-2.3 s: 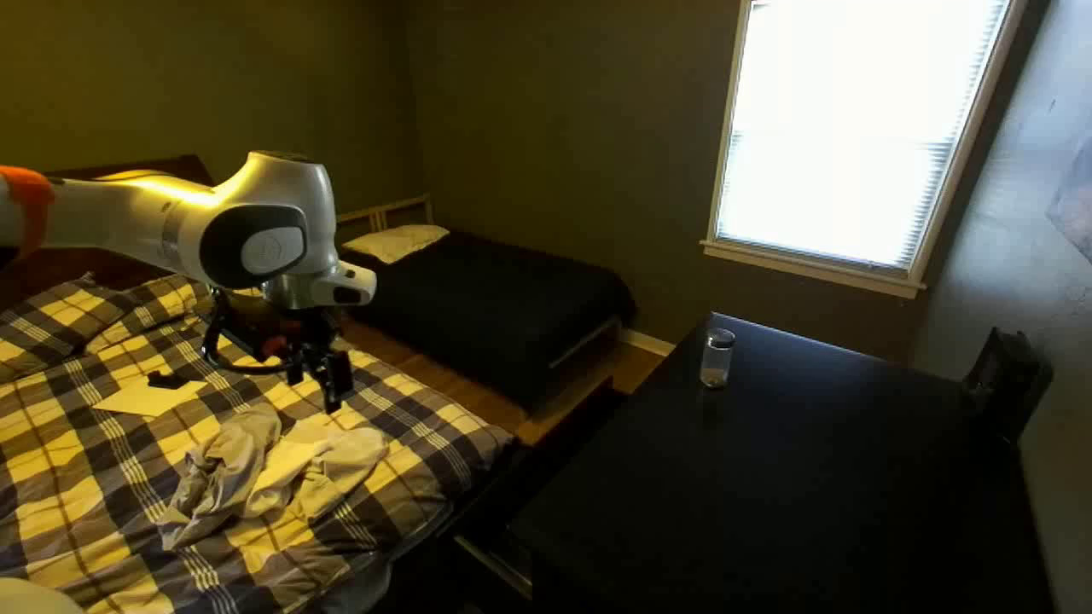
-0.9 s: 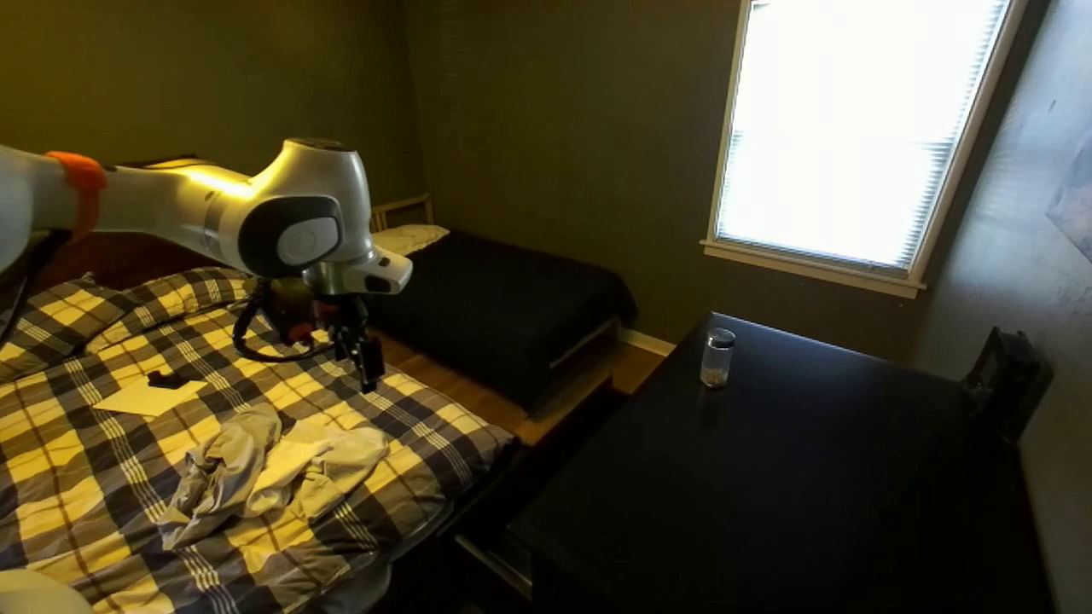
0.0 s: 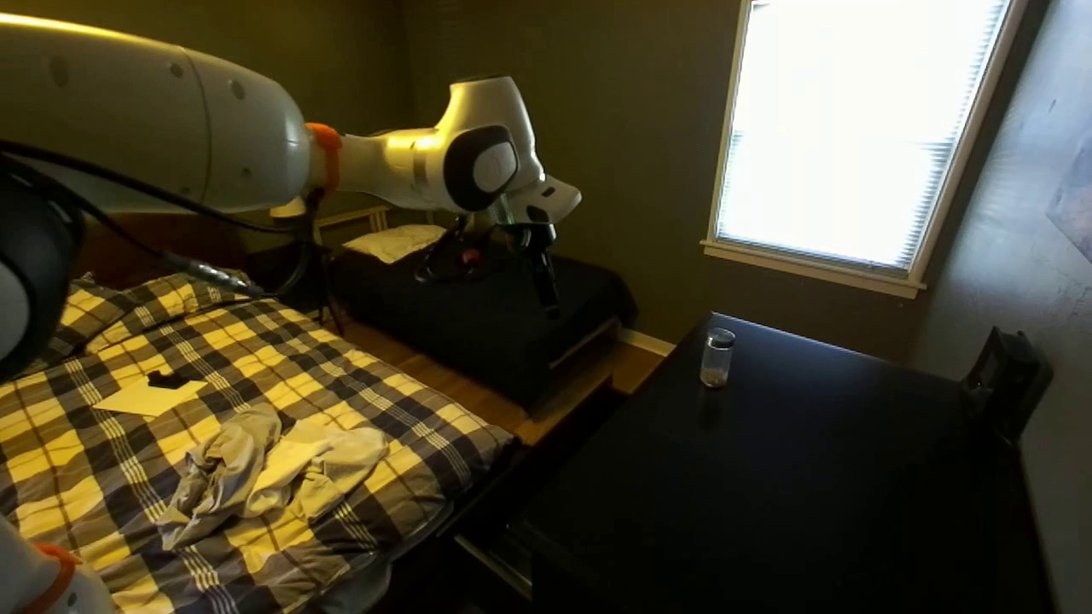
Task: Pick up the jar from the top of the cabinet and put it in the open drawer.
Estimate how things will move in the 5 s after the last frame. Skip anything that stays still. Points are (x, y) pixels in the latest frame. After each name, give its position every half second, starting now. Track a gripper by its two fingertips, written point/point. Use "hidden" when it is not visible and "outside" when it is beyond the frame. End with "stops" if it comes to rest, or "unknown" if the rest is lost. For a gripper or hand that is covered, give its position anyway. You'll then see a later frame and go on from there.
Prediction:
clear glass jar: (717, 358) (717, 358) (717, 358) (717, 358) (717, 358) (678, 354) (634, 349) (590, 345) (585, 363) (582, 383) (586, 402)
gripper: (558, 317)/(549, 288) (639, 318)/(633, 289) (694, 335)/(689, 306) (716, 346)/(711, 317) (719, 351)/(715, 325) (723, 350)/(720, 336) (668, 317)/(665, 305) (592, 336)/(590, 324) (581, 384)/(584, 368) (583, 382)/(585, 366) (583, 411)/(585, 396)

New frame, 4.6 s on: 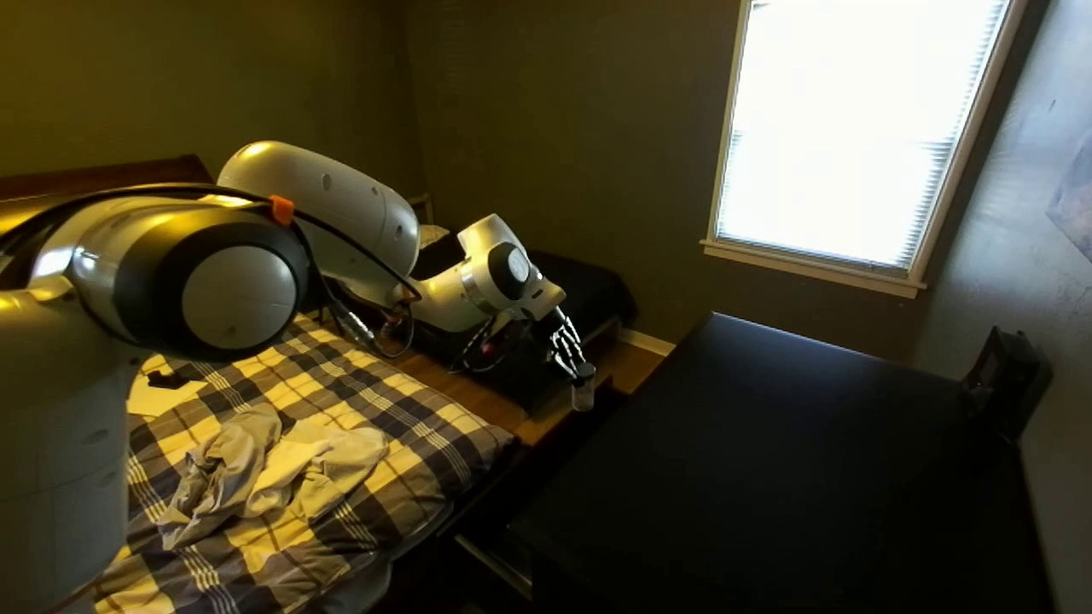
clear glass jar: (582, 387) (586, 405) (591, 423) (595, 440) hidden hidden hidden hidden hidden hidden hidden
gripper: (583, 384)/(585, 368) (585, 417)/(588, 403) (597, 441)/(599, 427) (599, 451)/(601, 437) (605, 454)/(608, 440) (609, 464)/(611, 450) (608, 473)/(610, 459) (608, 478)/(608, 464) (607, 482)/(607, 468) stops

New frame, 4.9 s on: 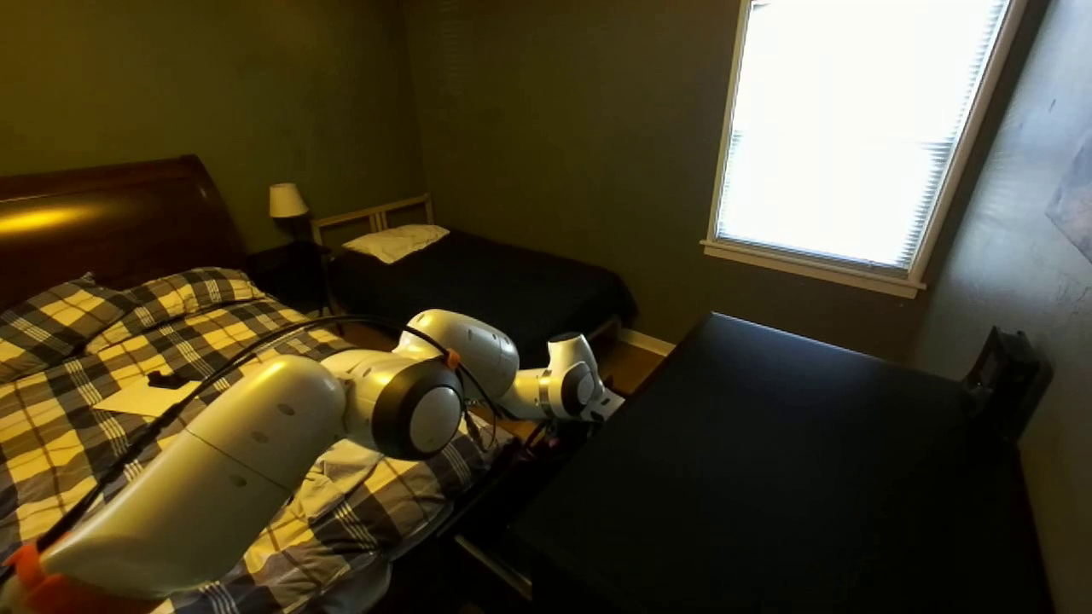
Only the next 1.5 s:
gripper: (615, 483)/(613, 467) (614, 478)/(610, 453) (611, 456)/(605, 433) (616, 420)/(609, 397)

